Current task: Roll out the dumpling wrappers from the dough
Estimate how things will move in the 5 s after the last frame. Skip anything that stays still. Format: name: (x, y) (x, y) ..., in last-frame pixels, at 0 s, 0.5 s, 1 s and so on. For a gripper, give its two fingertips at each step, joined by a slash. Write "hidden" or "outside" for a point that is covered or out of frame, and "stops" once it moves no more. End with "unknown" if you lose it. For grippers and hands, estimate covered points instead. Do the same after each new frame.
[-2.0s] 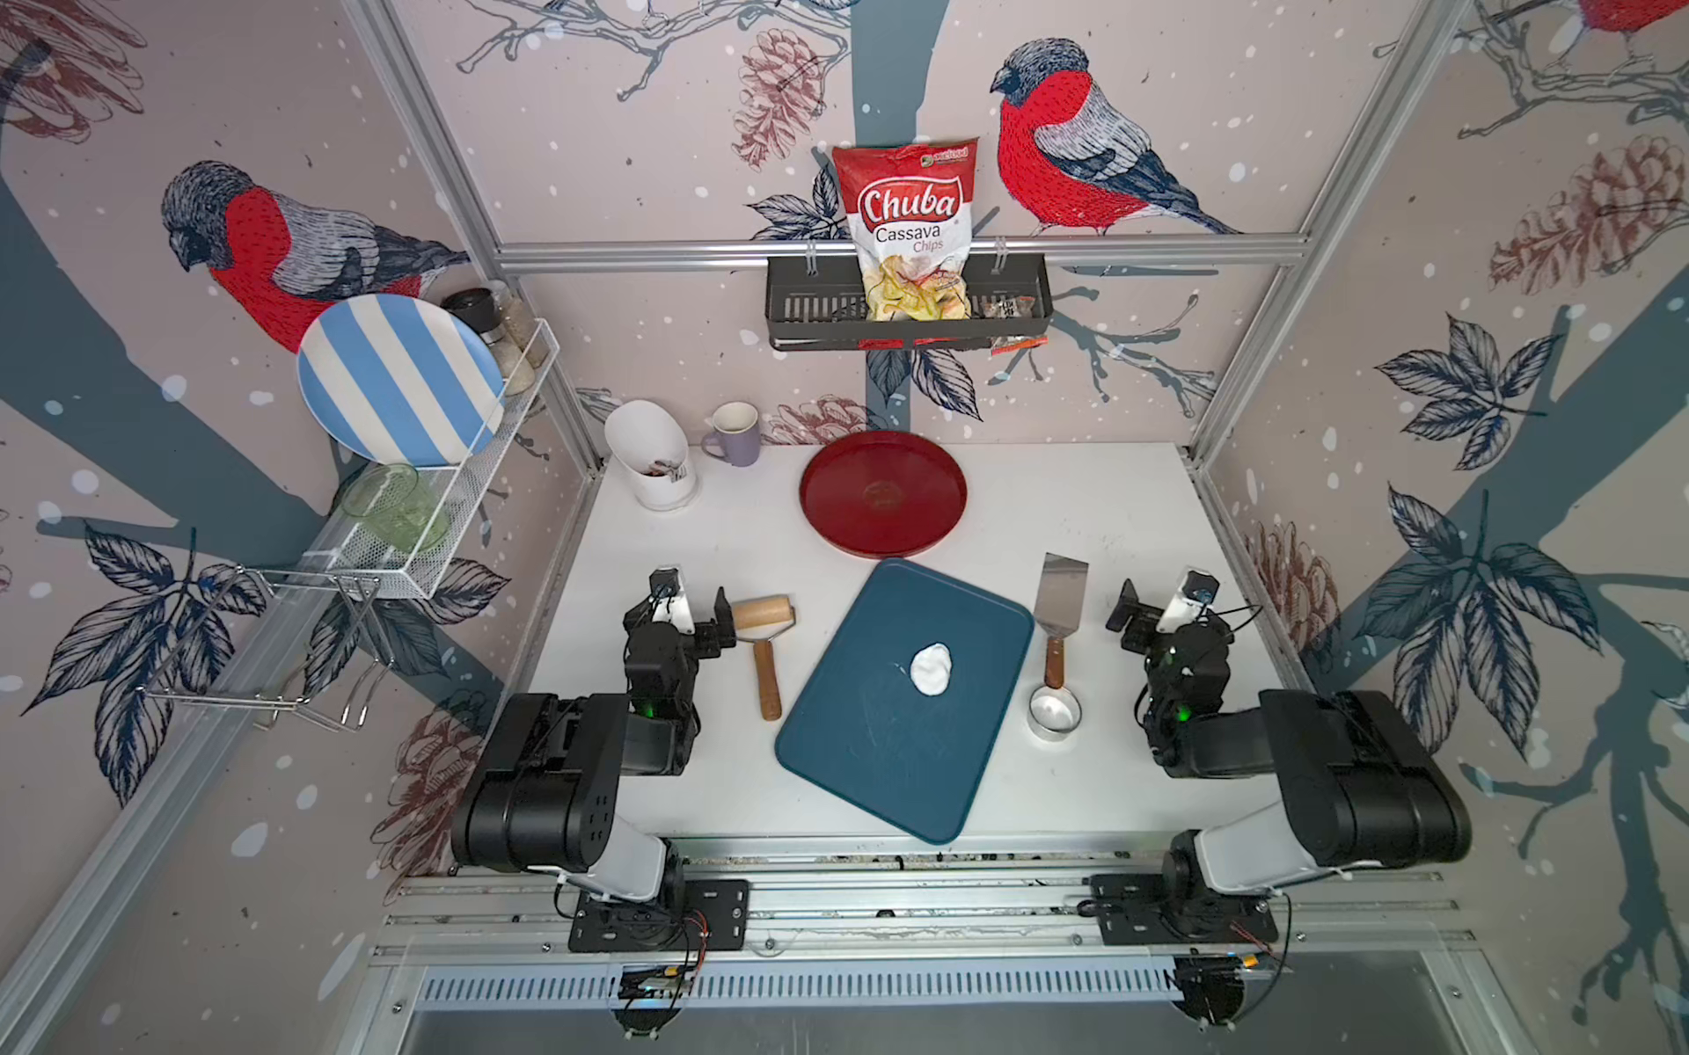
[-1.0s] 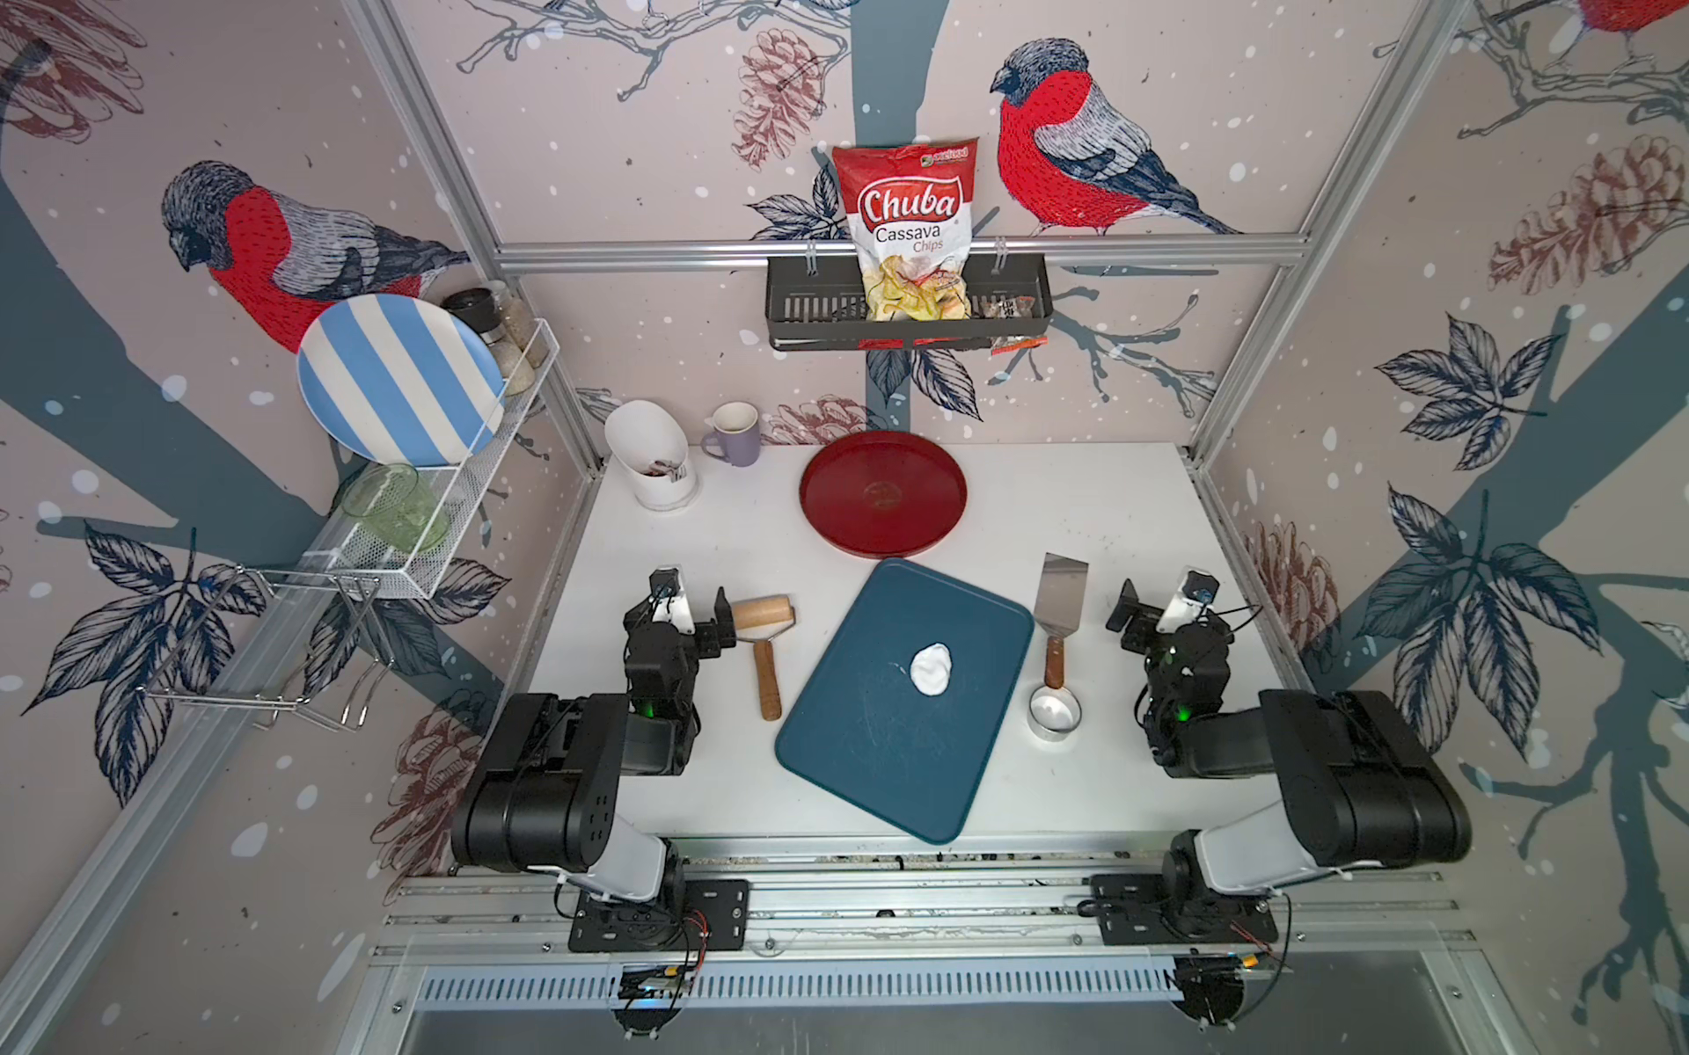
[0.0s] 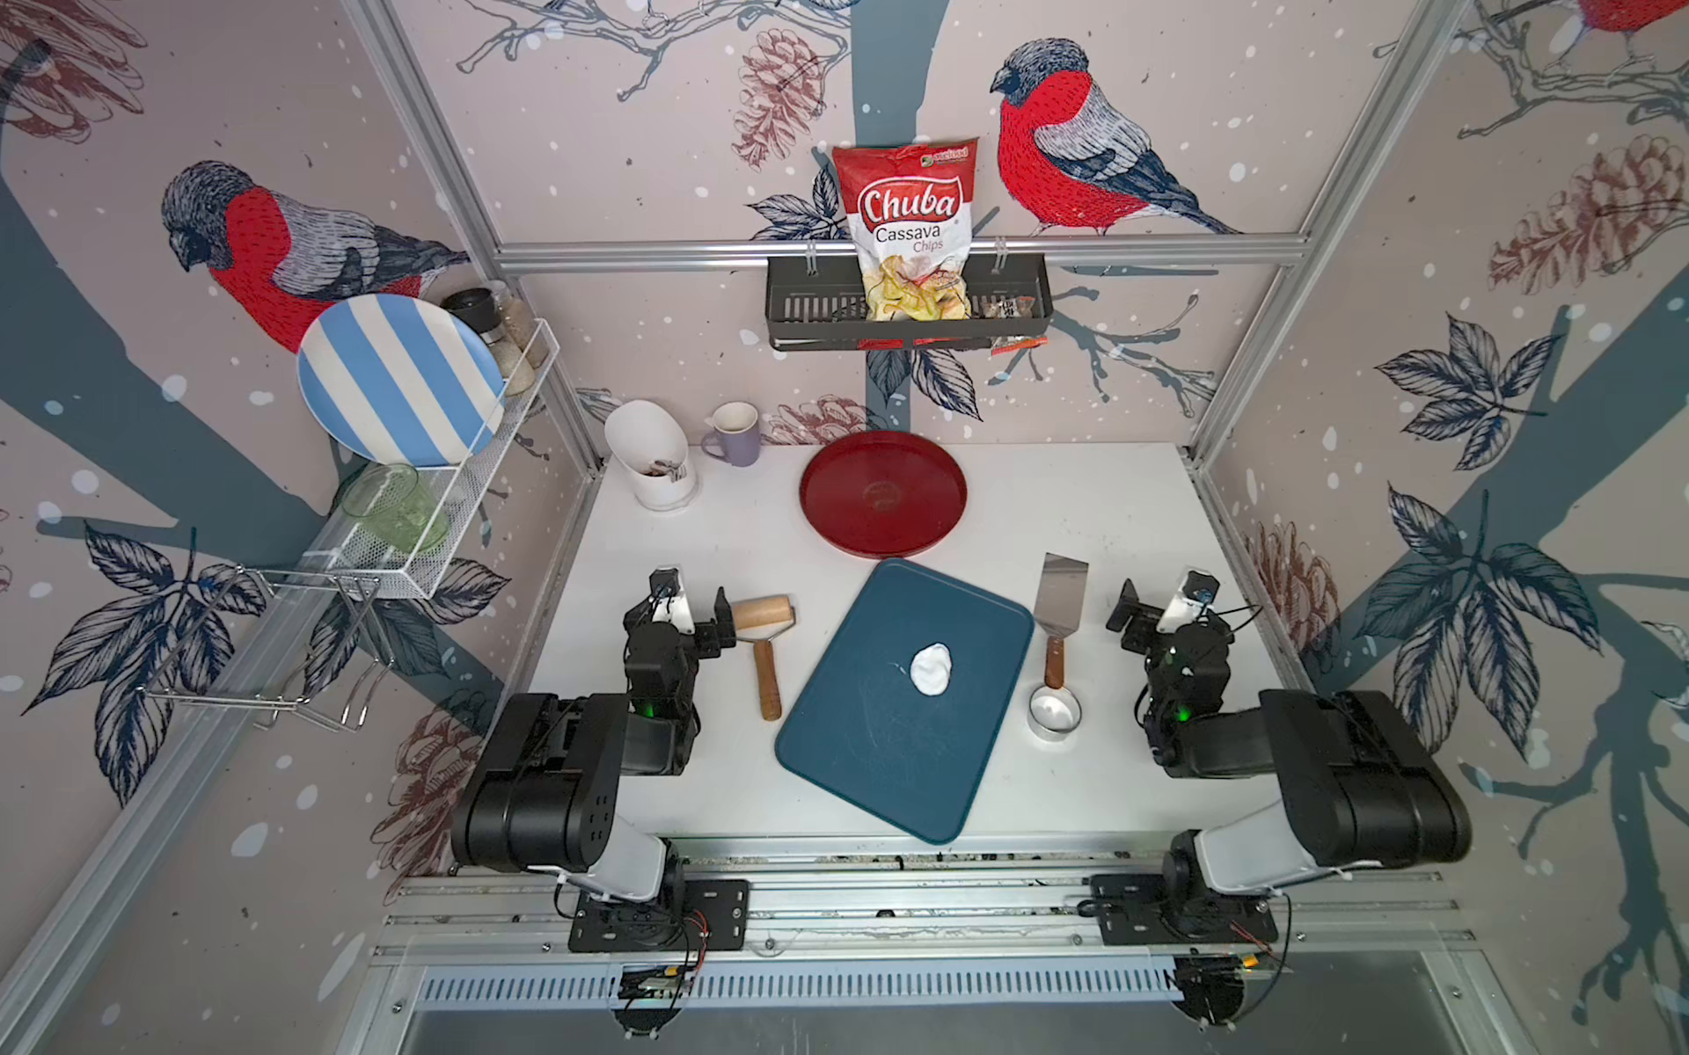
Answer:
wooden dough roller: (763, 646) (763, 646) (763, 646) (763, 646) (763, 646) (763, 646) (763, 646) (763, 646) (765, 644) (787, 630) (824, 606)
robot's left gripper: (658, 595)/(721, 591) (631, 565)/(697, 551) (610, 578)/(669, 546) (669, 609)/(726, 581) (655, 620)/(712, 588) (644, 631)/(699, 596) (649, 633)/(704, 599) (649, 639)/(704, 605) (646, 641)/(701, 606) (647, 642)/(701, 606) (662, 628)/(715, 595)
robot's right gripper: (1127, 584)/(1195, 602) (1151, 561)/(1219, 584) (1152, 502)/(1217, 525) (949, 537)/(1011, 529) (803, 598)/(863, 580) (755, 640)/(804, 623) (742, 674)/(780, 658) (750, 684)/(780, 670) (761, 675)/(783, 665) (773, 655)/(788, 650) (794, 622)/(809, 615)

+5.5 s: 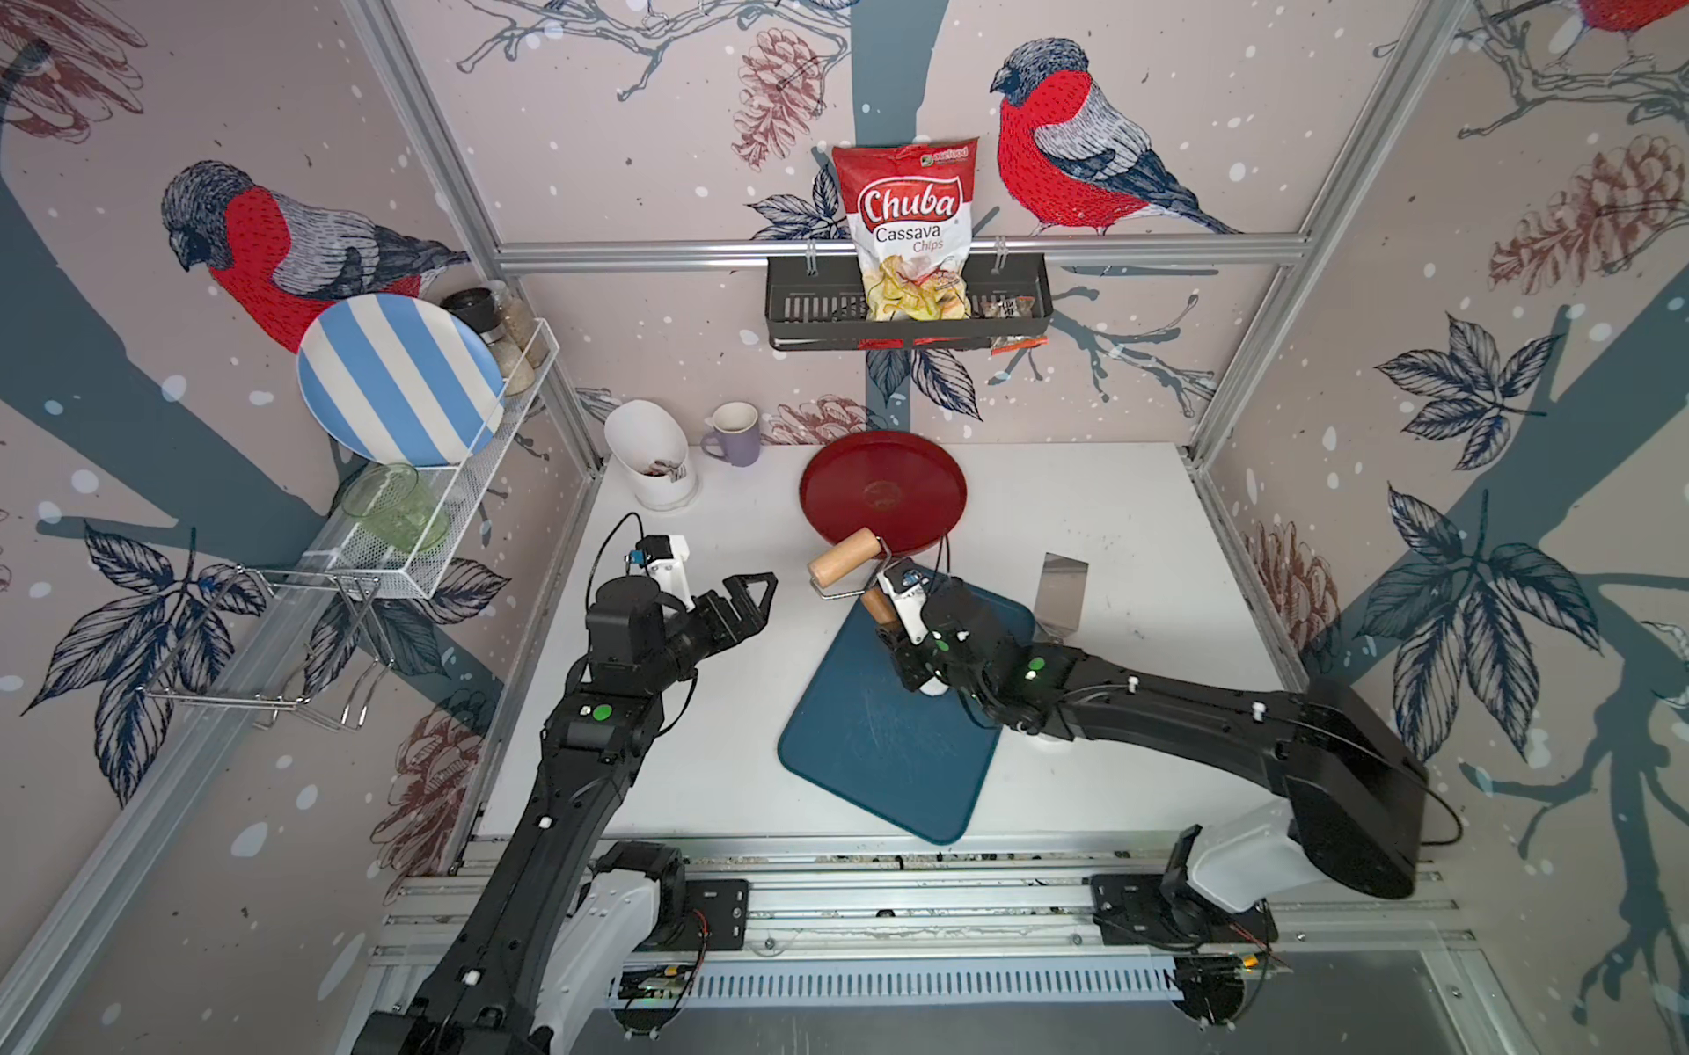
wooden dough roller: (860, 583) (900, 597) (918, 591) (904, 619) (903, 616) (914, 578) (908, 578) (903, 580) (902, 582) (891, 602) (885, 605)
robot's left gripper: (729, 599)/(775, 578) (792, 594)/(831, 586) (835, 599)/(870, 603) (843, 586)/(879, 595) (849, 599)/(888, 608) (847, 606)/(878, 609) (862, 599)/(879, 601) (868, 589)/(881, 591) (878, 588)/(879, 588) (868, 603)/(869, 603) (860, 609)/(861, 610)
robot's right gripper: (883, 628)/(897, 618) (935, 646)/(947, 632) (942, 637)/(955, 623) (935, 657)/(945, 641) (935, 655)/(945, 638) (931, 625)/(945, 612) (924, 623)/(938, 611) (915, 629)/(929, 618) (912, 631)/(926, 620) (938, 601)/(978, 583) (939, 585)/(958, 580)

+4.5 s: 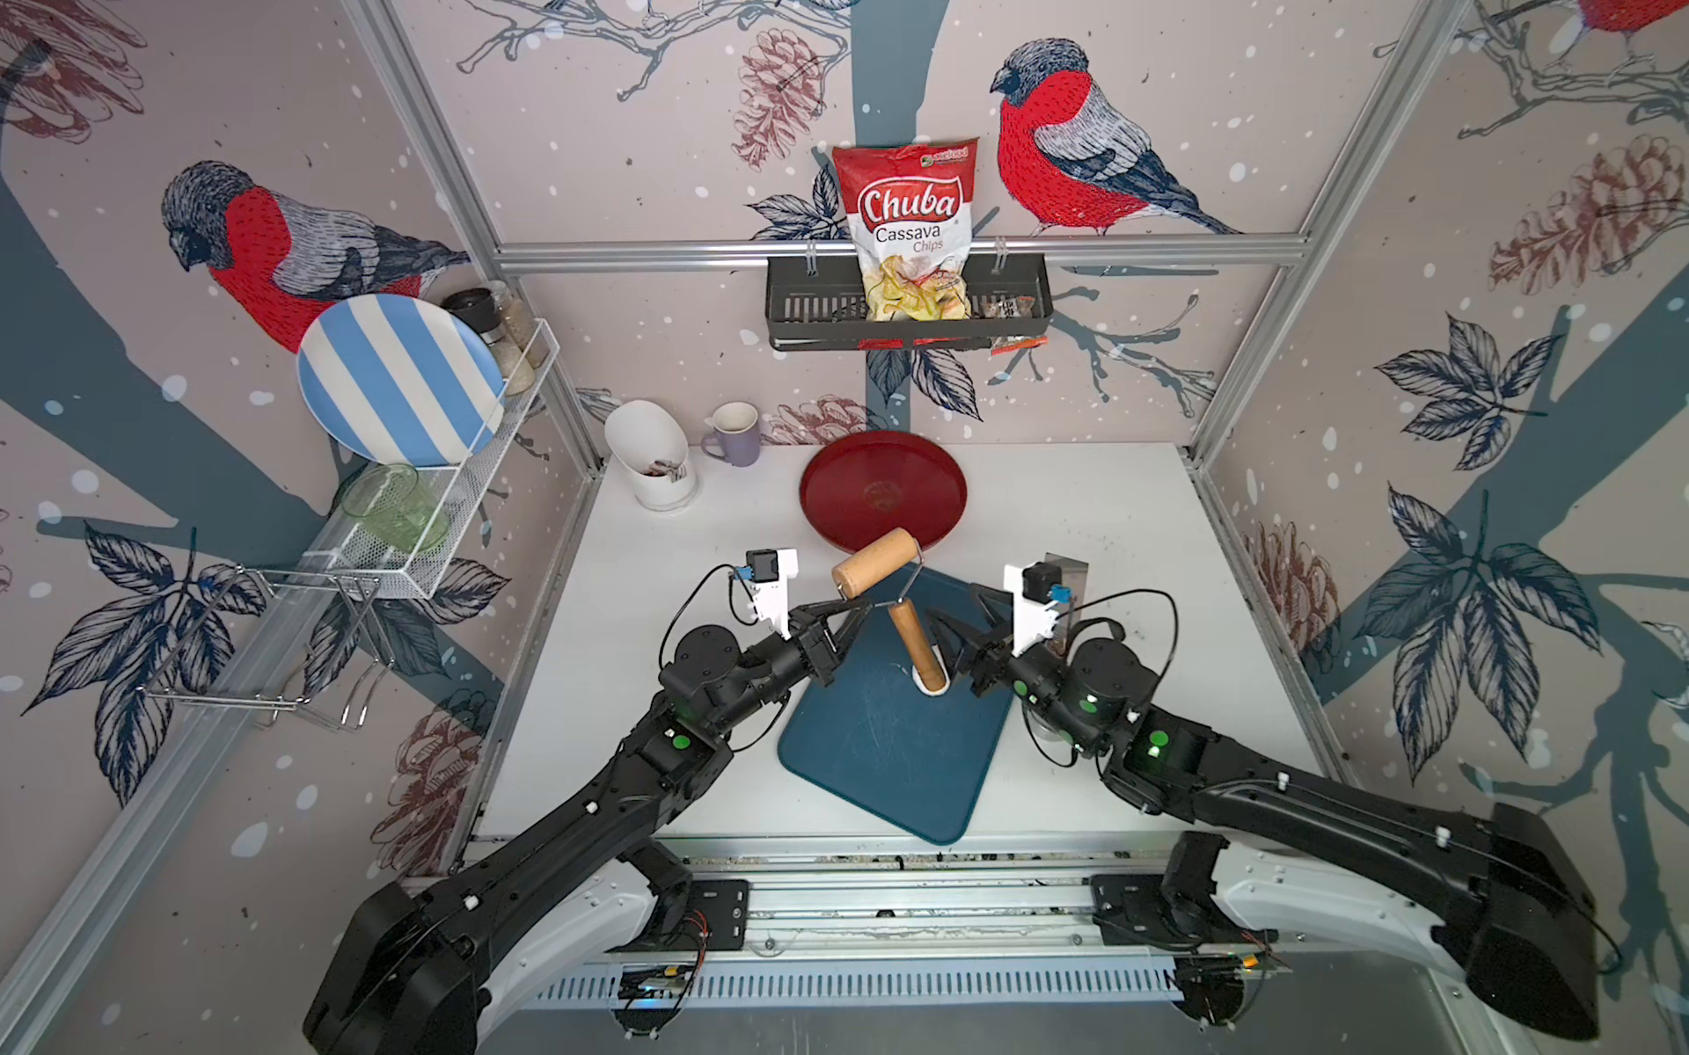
wooden dough roller: (892, 601) (885, 605) (889, 608) (890, 603) (904, 601) (933, 616) (929, 661) (925, 681) stops
robot's left gripper: (869, 601)/(871, 602) (859, 608)/(861, 609) (865, 613)/(866, 615) (864, 615)/(865, 617) (833, 596)/(873, 628) (821, 570)/(873, 596) (867, 598)/(905, 628) (899, 628)/(920, 646) (908, 647)/(925, 661) (920, 658)/(930, 666) (927, 664)/(929, 666)
robot's right gripper: (930, 608)/(972, 587) (943, 583)/(963, 578) (907, 589)/(917, 586) (904, 582)/(905, 582) (925, 577)/(927, 577) (956, 602)/(959, 600) (937, 652)/(939, 649) (926, 667)/(928, 664) stops

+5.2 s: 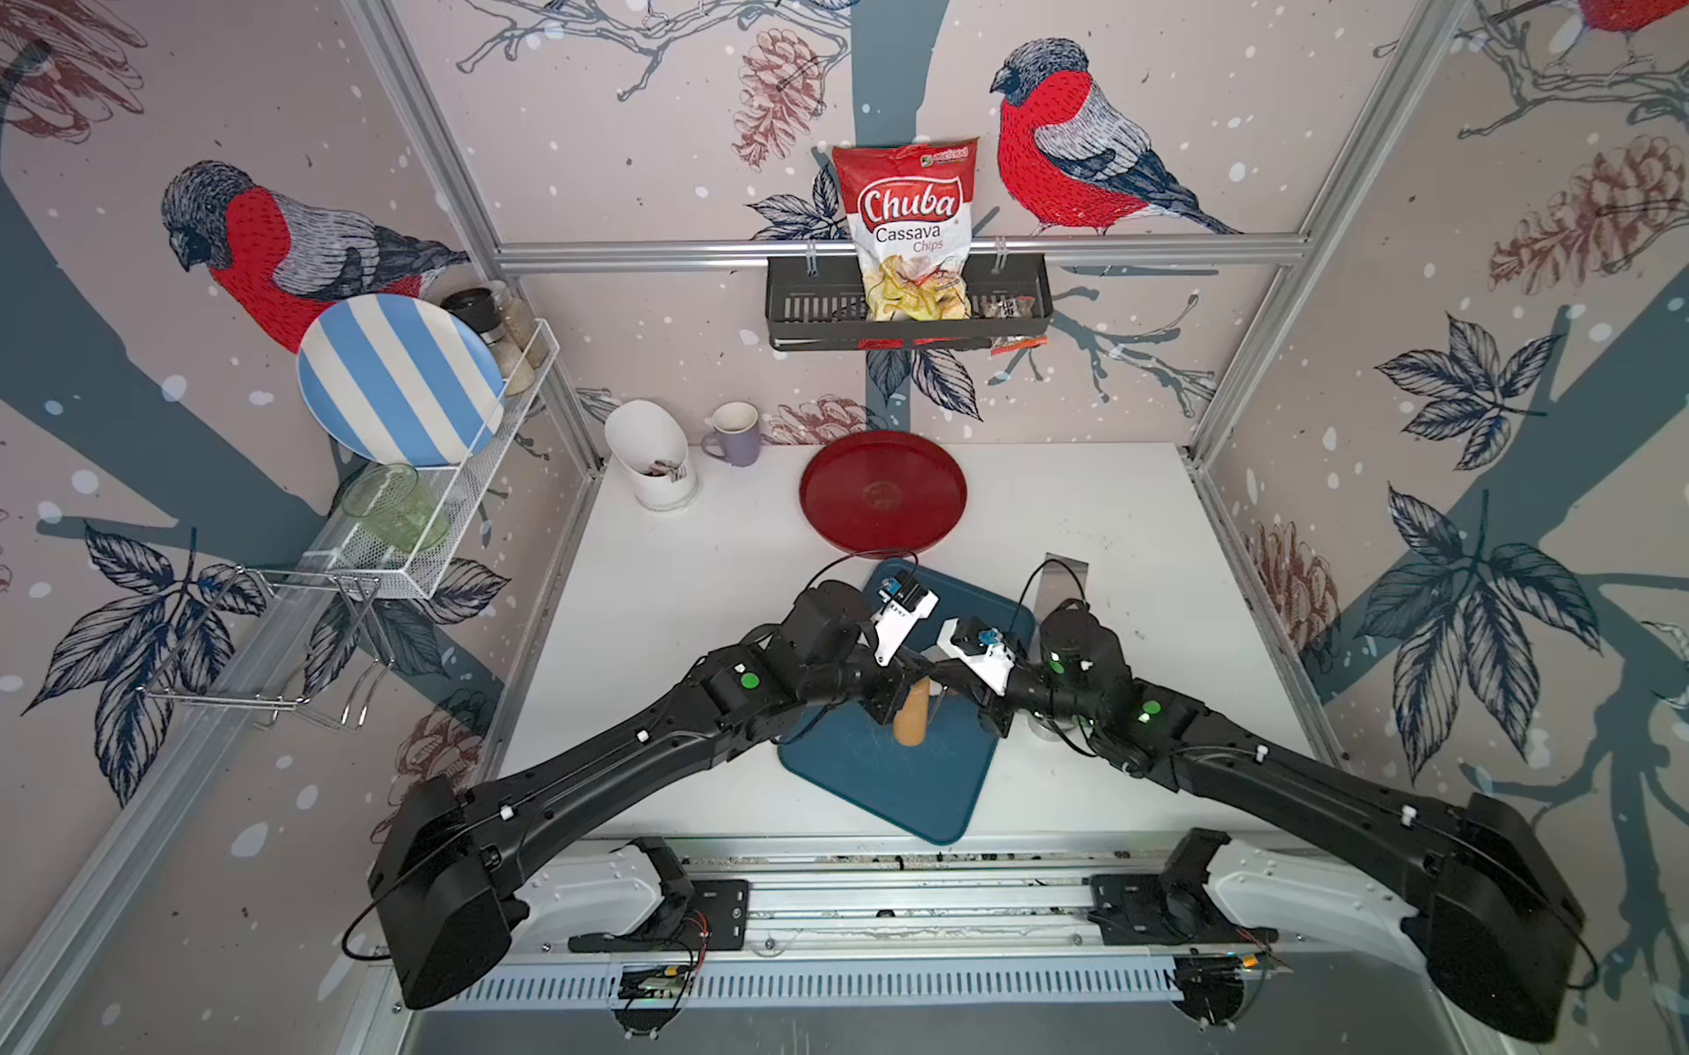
wooden dough roller: (929, 688) (913, 674) (913, 646) (930, 637) (943, 637) (947, 633) (951, 629) stops
robot's left gripper: (927, 664)/(928, 665) (902, 646)/(904, 647) (877, 624)/(879, 625) (883, 615)/(885, 616) (892, 618)/(893, 619) (889, 605)/(895, 619) (816, 556)/(868, 589) (860, 570)/(918, 605) (917, 576)/(967, 617) (937, 594)/(973, 625) (966, 607)/(967, 607)
robot's right gripper: (931, 673)/(932, 670) (944, 676)/(978, 625) (1017, 623)/(1058, 606) (991, 624)/(1011, 605) (984, 603)/(989, 584) (991, 588)/(991, 582) (977, 582)/(984, 582) (977, 572)/(984, 577) (977, 573)/(985, 579) (980, 575)/(988, 582) (991, 582)/(999, 589)

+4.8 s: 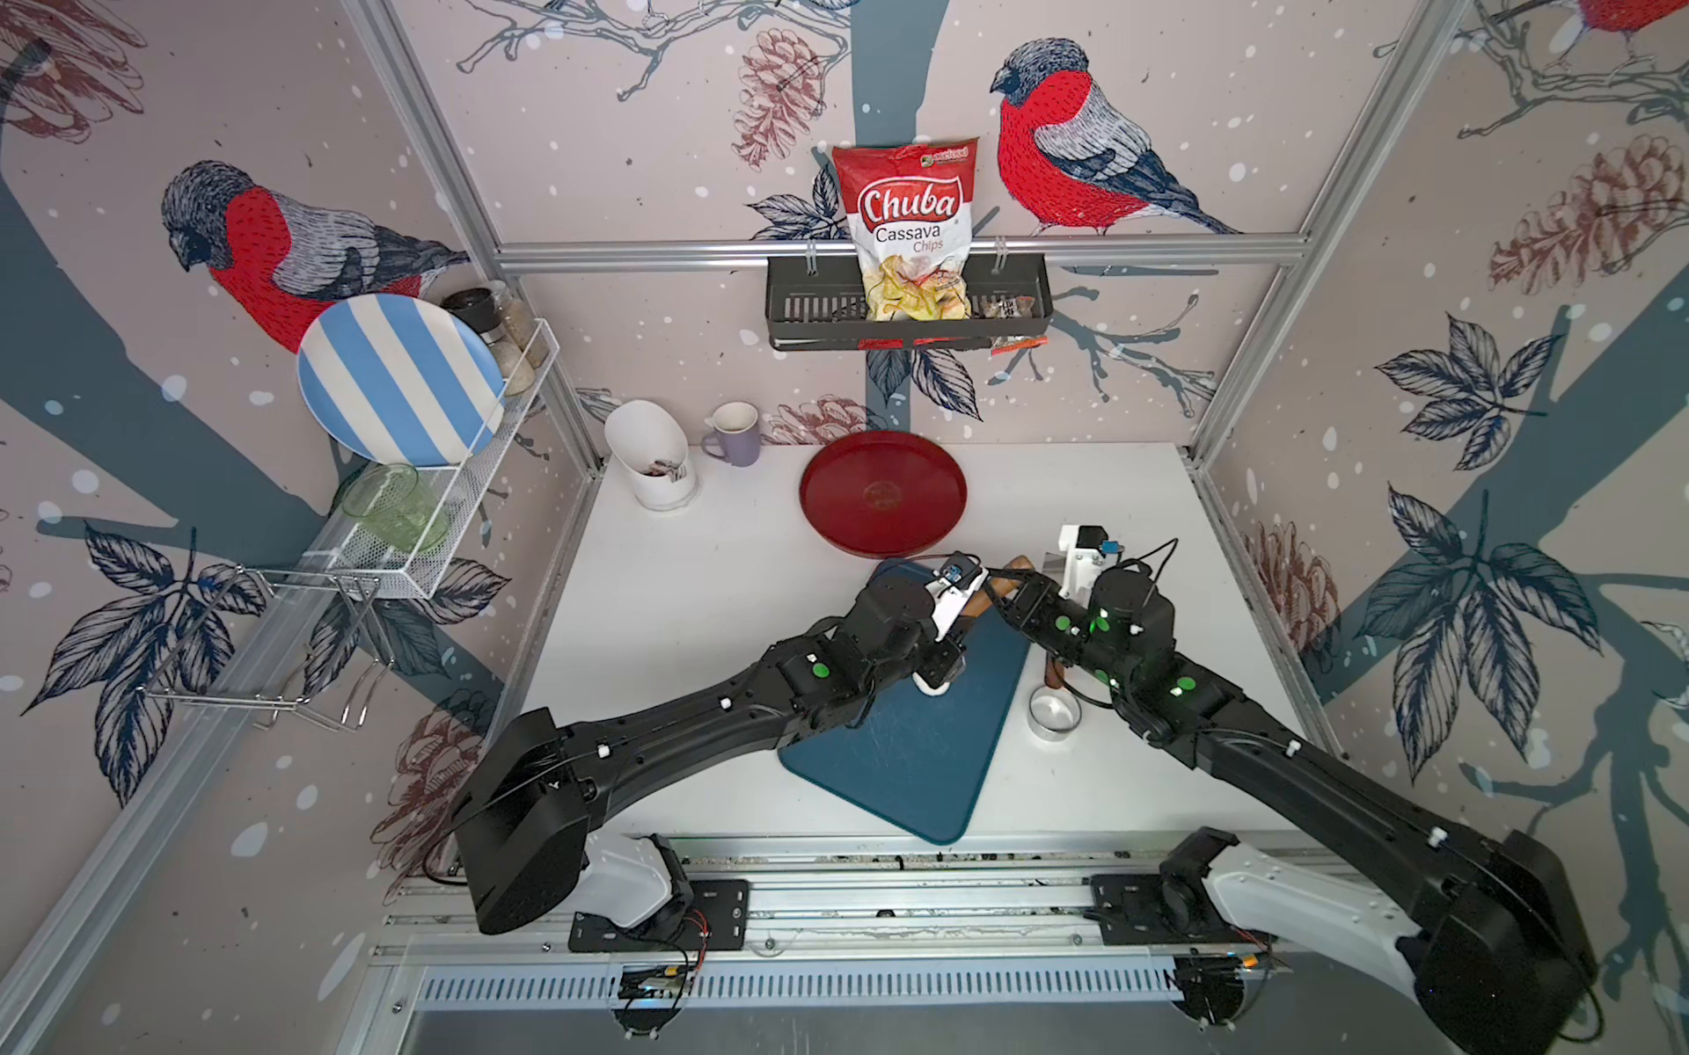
wooden dough roller: (961, 625) (961, 629) (961, 630) (961, 630) (956, 632) (949, 633) (947, 649) (949, 665) stops
robot's left gripper: (955, 604)/(970, 618) (954, 603)/(965, 612) (944, 596)/(979, 629) (964, 604)/(985, 625) (969, 612)/(982, 626) (950, 610)/(964, 624) (949, 627)/(961, 644) (957, 644)/(966, 663) (963, 657)/(970, 677) stops
robot's right gripper: (983, 575)/(991, 581) (986, 580)/(994, 587) (986, 577)/(994, 583) (986, 578)/(994, 584) (986, 580)/(995, 587) (994, 583)/(1023, 596) (988, 610)/(1018, 600) (968, 636)/(990, 622) (962, 646)/(978, 633) (960, 649)/(968, 642) (954, 652)/(967, 641)

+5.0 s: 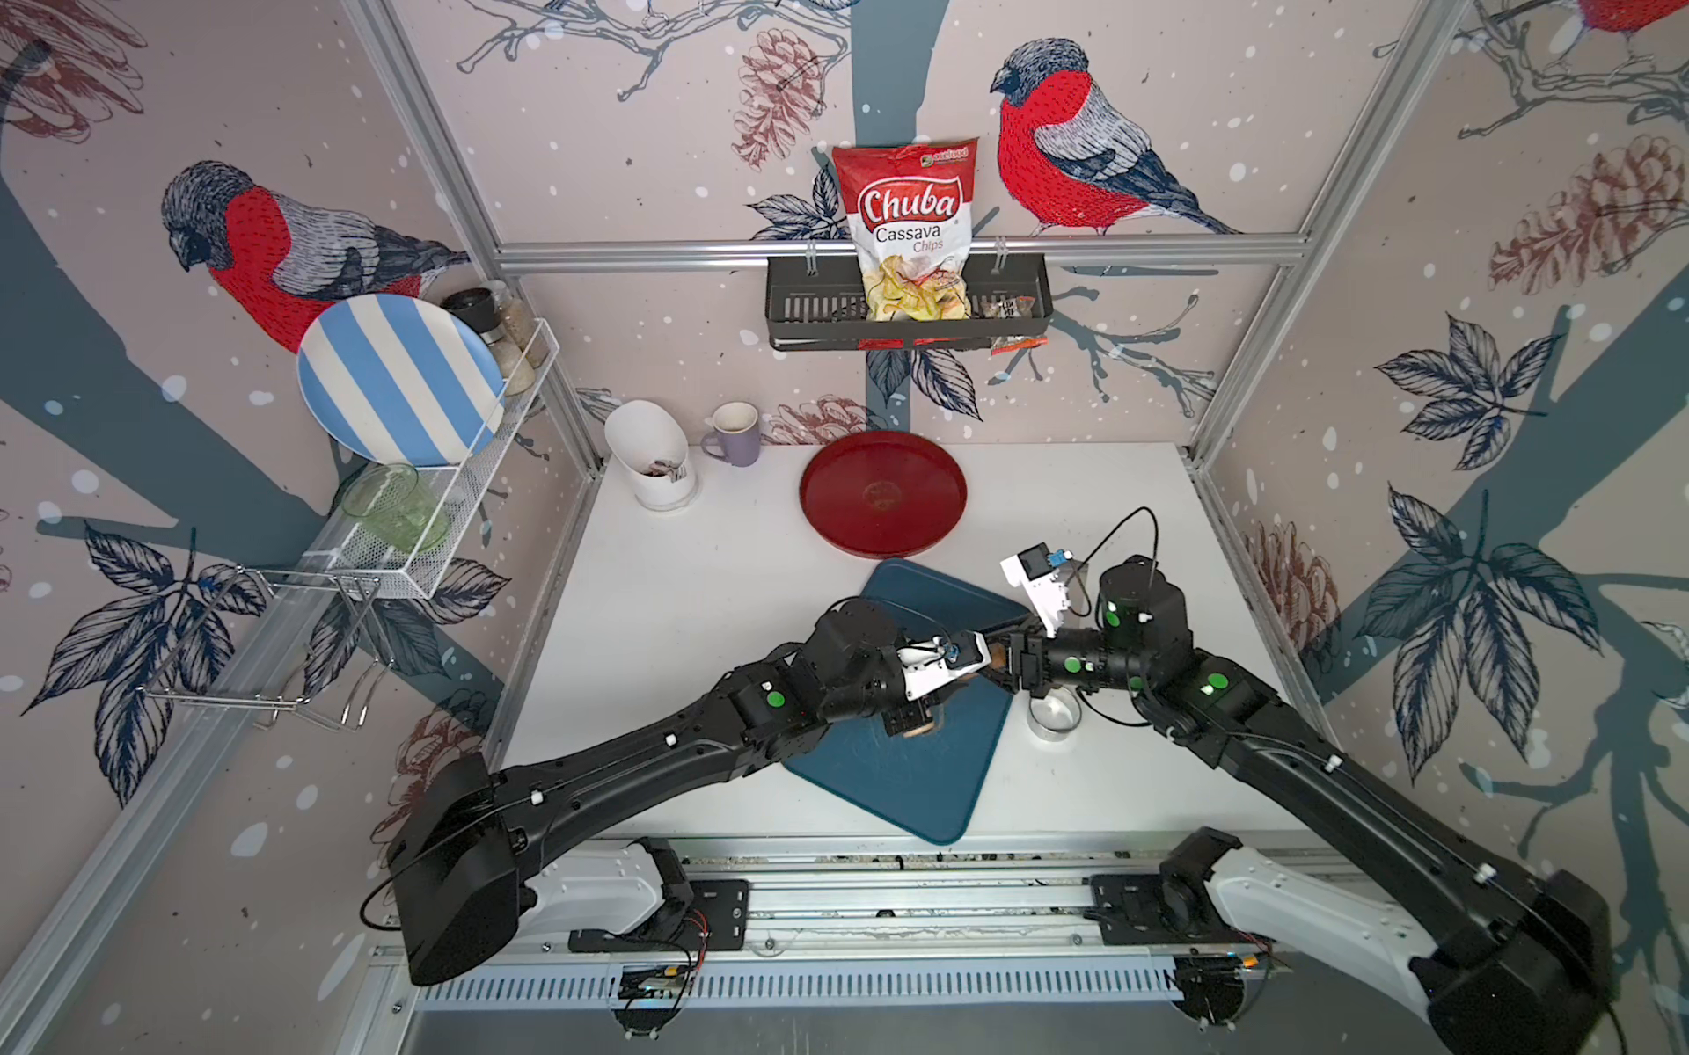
wooden dough roller: (945, 675) (953, 661) (962, 647) (972, 632) (982, 623) (972, 636) (976, 636) (979, 635) (973, 629) (953, 624) (934, 630)
robot's left gripper: (959, 662)/(965, 682) (960, 659)/(967, 679) (947, 623)/(976, 681) (829, 594)/(896, 622) (781, 633)/(843, 638) (793, 649)/(841, 654) (826, 624)/(858, 629) (832, 636)/(843, 638) (823, 654)/(826, 654) (806, 663)/(807, 663) (804, 664)/(806, 664)
robot's right gripper: (954, 652)/(967, 641) (957, 642)/(966, 637) (958, 640)/(967, 635) (1000, 594)/(1016, 594) (1004, 593)/(1020, 596) (984, 596)/(1001, 601) (992, 599)/(1008, 604) (997, 599)/(1013, 604) (988, 591)/(1004, 594) (956, 586)/(973, 585) (932, 587)/(950, 585)

